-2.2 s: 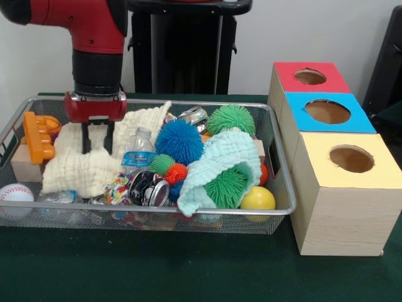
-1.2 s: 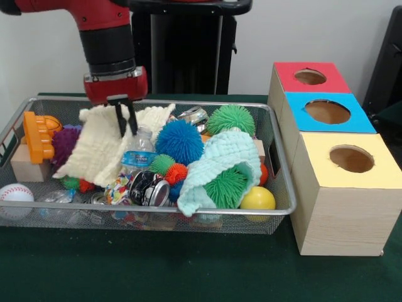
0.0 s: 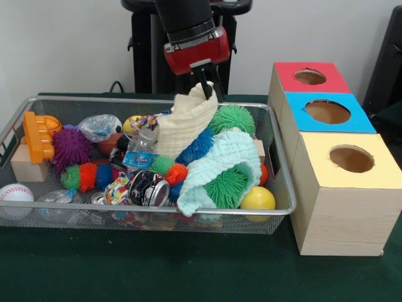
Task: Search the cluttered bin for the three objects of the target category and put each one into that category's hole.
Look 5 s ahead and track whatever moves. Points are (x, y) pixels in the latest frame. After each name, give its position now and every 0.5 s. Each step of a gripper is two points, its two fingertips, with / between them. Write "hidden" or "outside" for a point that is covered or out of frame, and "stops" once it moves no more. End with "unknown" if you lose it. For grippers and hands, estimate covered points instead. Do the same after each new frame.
cream cloth: (185, 122) (193, 120) (195, 119) (182, 121) (146, 110) (102, 116) (90, 119) (118, 119) (158, 121) (167, 130) (167, 129)
water bottle with blue label: (140, 155) (138, 153) (129, 152) (129, 152) (128, 153) (112, 160) (104, 167) stops
gripper: (217, 102)/(217, 102) (222, 99)/(222, 99) (225, 96)/(225, 96) (183, 94)/(183, 94) (106, 91)/(106, 91) (77, 91)/(77, 91) (82, 94)/(82, 94) (128, 97)/(128, 97) (186, 93)/(184, 93) (208, 87)/(186, 94) (184, 88)/(162, 94)

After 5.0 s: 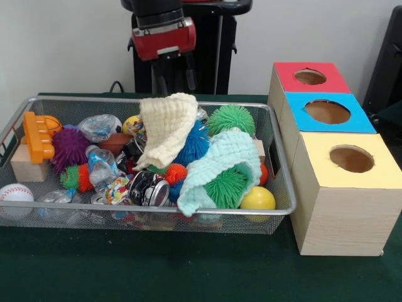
gripper: (192, 88)/(170, 94) (155, 84)/(132, 88) (116, 80)/(91, 82) (71, 87)/(43, 86) (30, 98)/outside (26, 124)/outside (49, 140)/(23, 141) (61, 145)/(37, 146) (80, 151)/(57, 153) (87, 155)/(65, 158) (82, 150)/(59, 153)

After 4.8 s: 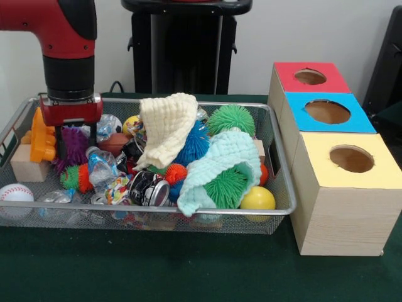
orange toy brick: (41, 135) (41, 135) (41, 135) (41, 135) (42, 136) (40, 138) (32, 141) (27, 143) (23, 147) (27, 150) (57, 149)
purple spiky ball: (72, 149) (70, 149) (70, 149) (70, 149) (70, 149) (70, 149) (69, 149) (69, 149) (69, 149) (71, 148) (82, 146)
wooden cube: (30, 163) (30, 163) (30, 163) (30, 163) (30, 163) (30, 163) (30, 163) (30, 166) (26, 173) (23, 177) (23, 177)
gripper: (86, 155)/(63, 158) (71, 123)/(47, 124) (54, 95)/(28, 94) (58, 111)/(34, 110) (59, 128)/(37, 128) (43, 135)/(20, 134) (36, 142)/(12, 142) (34, 147)/(10, 146) (24, 154)/(2, 153) (24, 157)/(19, 157) (60, 155)/(59, 155)

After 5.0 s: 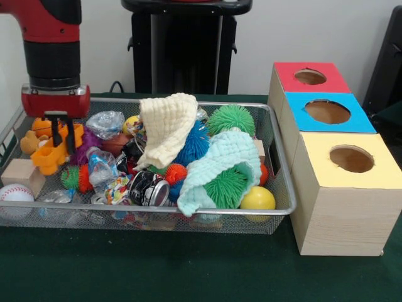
orange toy brick: (57, 149) (98, 129) (131, 137) (141, 147) stops
purple spiky ball: (82, 146) (72, 146) stops
gripper: (60, 155)/(59, 155) (101, 137)/(100, 137) (146, 114)/(134, 115) (162, 107)/(139, 109) (135, 107)/(112, 107) (106, 108)/(83, 107) (73, 109)/(48, 107) (32, 116)/(6, 114) (20, 133)/outside (43, 145)/(19, 144) (48, 145)/(25, 145)

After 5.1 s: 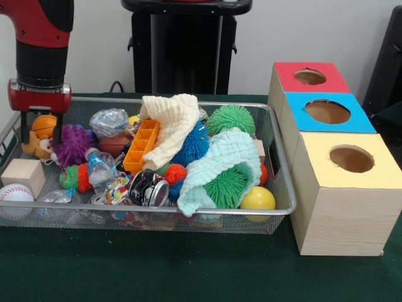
purple spiky ball: (72, 146) (72, 145) (72, 147) (68, 151) (67, 154) (71, 149) stops
gripper: (49, 145)/(26, 145) (47, 142)/(25, 142) (50, 148)/(27, 149) (47, 166)/(24, 166) (39, 170)/(39, 170) (37, 158)/(37, 158) (42, 113)/(42, 113) (54, 100)/(31, 98) (58, 101)/(35, 99) (70, 110)/(48, 110) (83, 121)/(62, 122)

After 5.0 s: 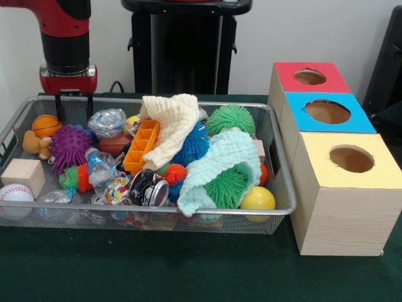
purple spiky ball: (70, 148) (70, 148) (67, 149) (68, 151) (67, 154) (64, 157) (62, 159) (61, 161) (60, 160) (58, 158) (56, 152)
brown plush toy: (38, 145) (38, 145) (36, 146) (36, 148) (35, 150) (32, 151) (31, 151) (31, 152) (30, 152) (28, 148) (27, 143)
gripper: (83, 120)/(62, 122) (73, 128)/(51, 129) (61, 134)/(39, 135) (61, 138)/(39, 140) (62, 147)/(40, 149) (55, 154)/(33, 156) (50, 160)/(27, 163) (45, 170)/(22, 173) (40, 173)/(18, 176) (36, 163)/(14, 167) (30, 147)/(9, 149)

